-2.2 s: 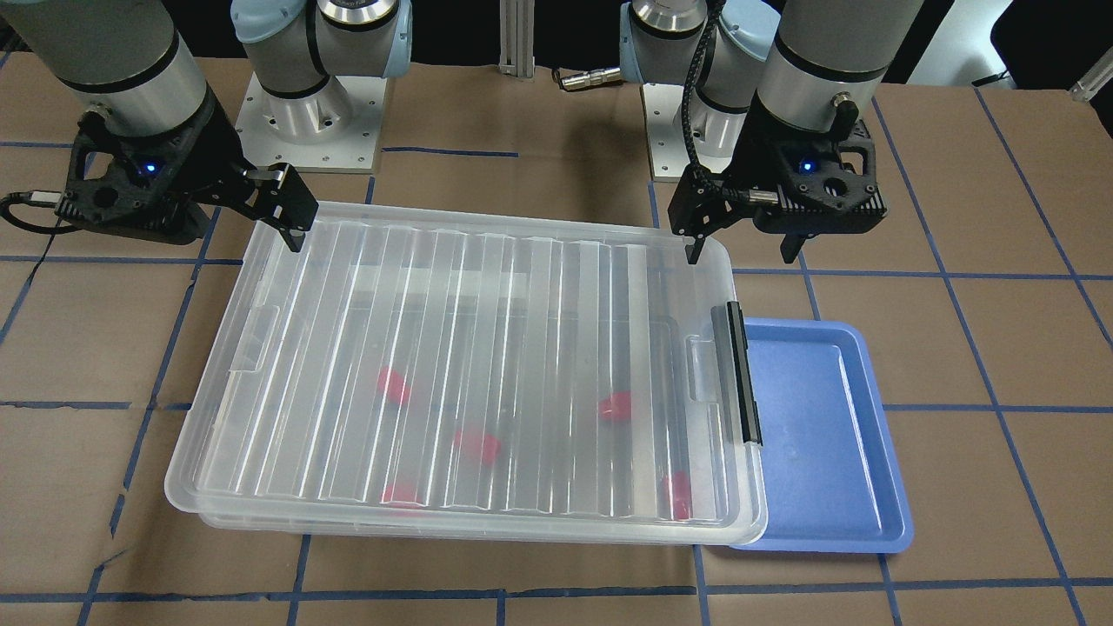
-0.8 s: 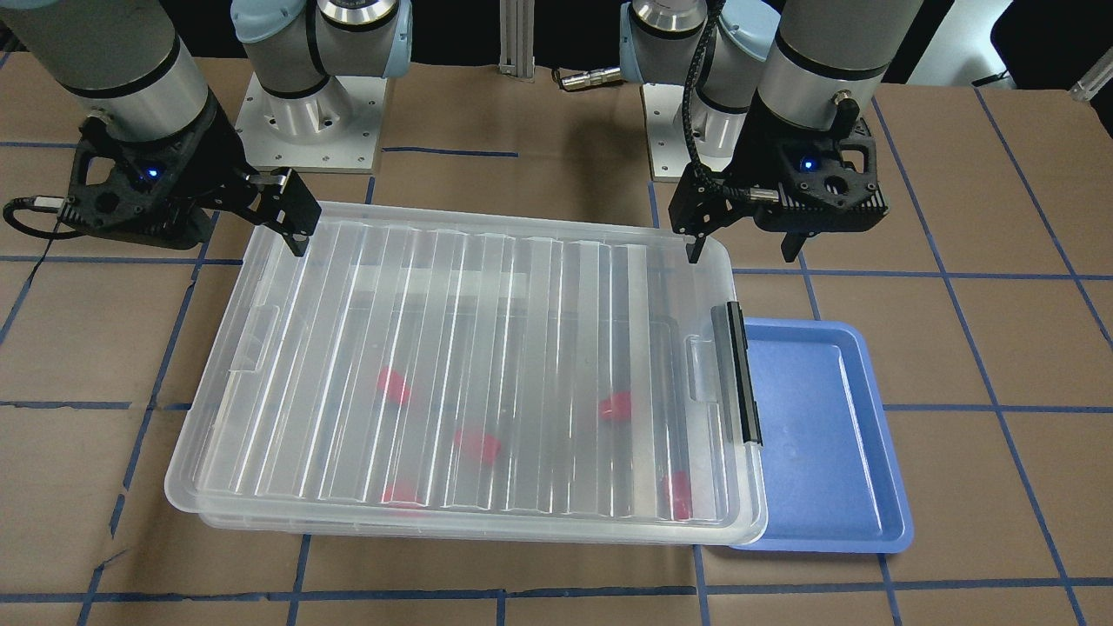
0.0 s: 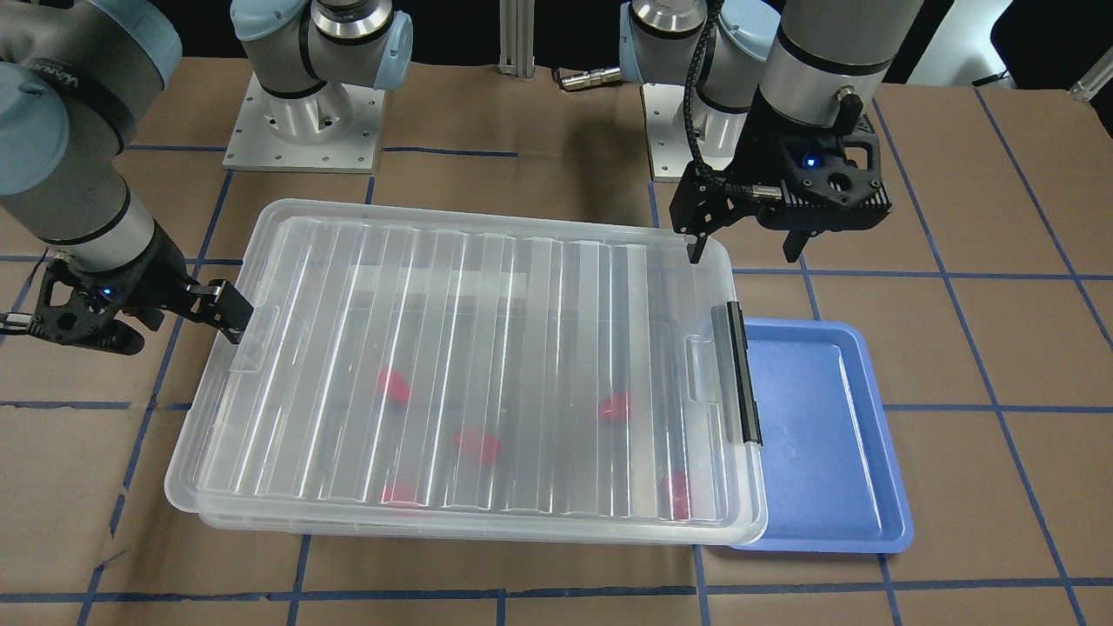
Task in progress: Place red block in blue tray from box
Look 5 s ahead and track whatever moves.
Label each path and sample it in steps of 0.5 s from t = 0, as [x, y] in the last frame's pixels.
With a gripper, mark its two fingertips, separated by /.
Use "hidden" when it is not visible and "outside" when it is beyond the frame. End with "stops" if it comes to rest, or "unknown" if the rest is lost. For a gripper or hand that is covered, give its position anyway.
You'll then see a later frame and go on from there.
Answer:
clear plastic box lid: [478, 365] [467, 365] [456, 365] [436, 364] [399, 362] [367, 359] [346, 357] [325, 355] [297, 353] stops
robot's left gripper: [783, 257]/[696, 258] [807, 260]/[721, 264] [815, 272]/[728, 275] [807, 278]/[720, 281] [807, 272]/[721, 274] [807, 272]/[720, 274] [800, 278]/[712, 265] [793, 289]/[714, 247] [783, 307]/[730, 244] [754, 332]/[729, 264] [690, 372]/[678, 304]
robot's right gripper: [237, 335]/[162, 323] [245, 334]/[172, 323] [233, 333]/[157, 325] [200, 333]/[122, 327] [165, 329]/[85, 326] [139, 324]/[57, 321] [115, 320]/[32, 317] [88, 313]/[4, 310] [68, 307]/outside [50, 298]/outside [79, 263]/outside

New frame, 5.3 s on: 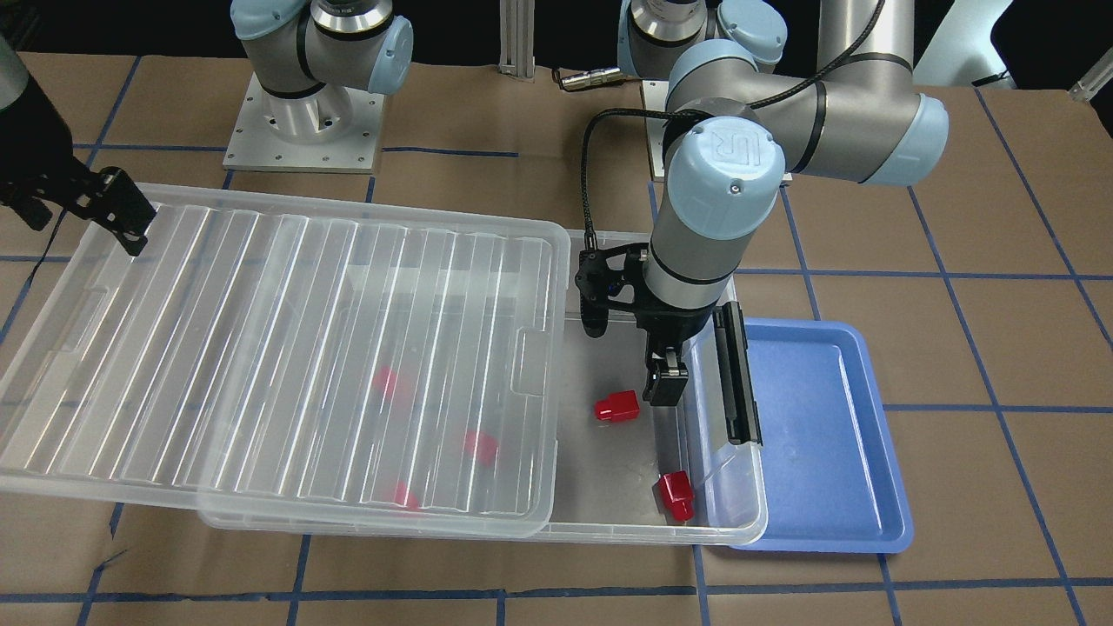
red block: [616, 407] [616, 407] [616, 407] [616, 407] [615, 406] [614, 404] [620, 401] [636, 395] [690, 379] [746, 370] [772, 385]
robot's left gripper: [653, 393]/[646, 327] [646, 403]/[639, 342] [638, 417]/[632, 359] [632, 418]/[627, 363] [631, 419]/[626, 376] [628, 420]/[624, 389] [630, 416]/[627, 395] [649, 412]/[645, 390] [693, 385]/[688, 359] [787, 386]/[779, 358] [851, 392]/[844, 365]
robot's right gripper: [135, 248]/[46, 224] [238, 242]/[148, 217] [281, 241]/[193, 218] [284, 240]/[196, 218] [285, 236]/[197, 215] [286, 235]/[197, 216] [285, 237]/[196, 217] [285, 235]/[196, 216] [284, 233]/[195, 214] [266, 237]/[176, 220] [152, 249]/[61, 238]

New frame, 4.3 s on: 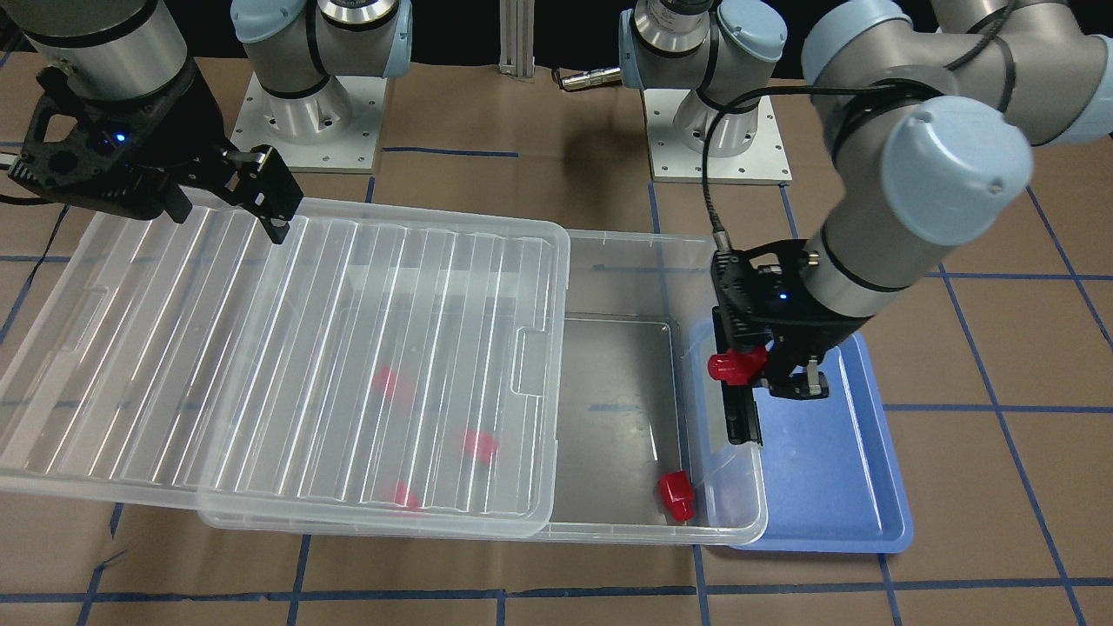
clear plastic box lid: [294, 353] [294, 353] [294, 353] [294, 353] [296, 353] [303, 355] [311, 356] [327, 358] [349, 360] [372, 362] [396, 363]
red block: [737, 365] [763, 380] [790, 395] [803, 410] [795, 421] stops
robot's left gripper: [753, 381]/[745, 354] [843, 392]/[835, 364] [841, 402]/[835, 377] [813, 423]/[808, 401] [812, 438]/[804, 394] [829, 430]/[813, 367] [869, 374]/[847, 302] [913, 325]/[879, 250] [902, 311]/[850, 241] [823, 289]/[755, 233] [776, 266]/[695, 233]
robot's right gripper: [279, 235]/[189, 216] [199, 246]/[107, 232] [64, 257]/outside [7, 275]/outside [27, 284]/outside [51, 283]/outside [70, 289]/outside [92, 291]/[21, 279] [110, 293]/[37, 283] [130, 297]/[56, 288] [149, 299]/[76, 292]

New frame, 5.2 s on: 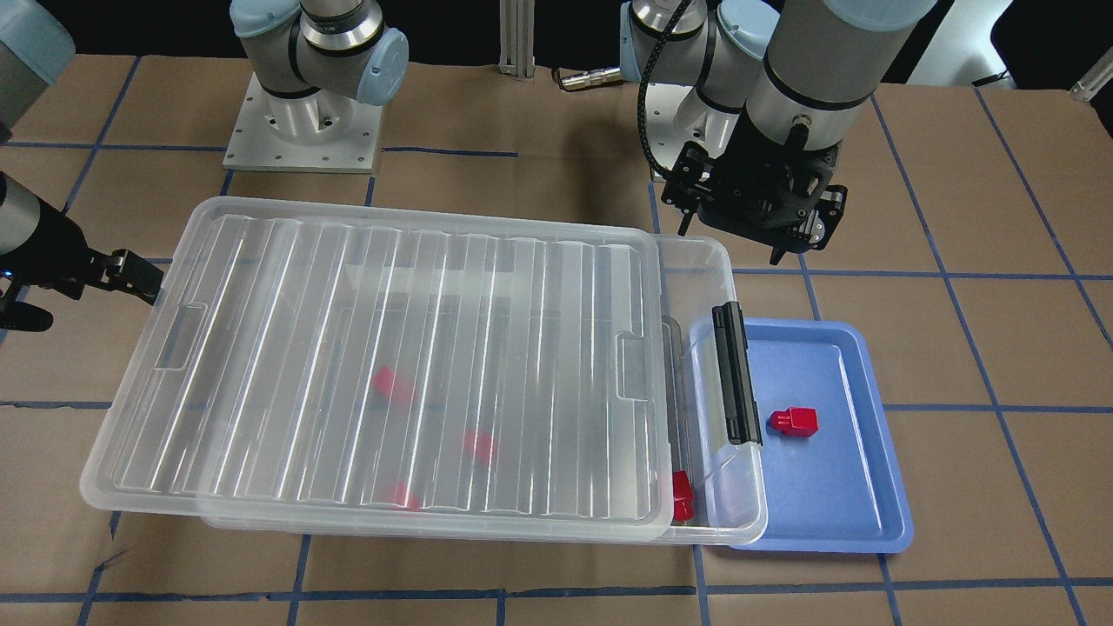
clear plastic box lid: [403, 363] [417, 364] [431, 365] [445, 365] [465, 365] [478, 365] stops
robot's left gripper: [770, 257]/[687, 231] [771, 228]/[686, 224] [781, 242]/[696, 244] [781, 246]/[696, 248] stops
robot's right gripper: [156, 298]/[83, 292] [172, 295]/[99, 289] [186, 295]/[114, 290] [202, 292]/[132, 290] [228, 290]/[159, 289] [232, 290]/[161, 289] [196, 286]/[118, 285] [195, 256]/[107, 249] [284, 236]/[189, 225] [299, 238]/[204, 228] [303, 227]/[209, 218]

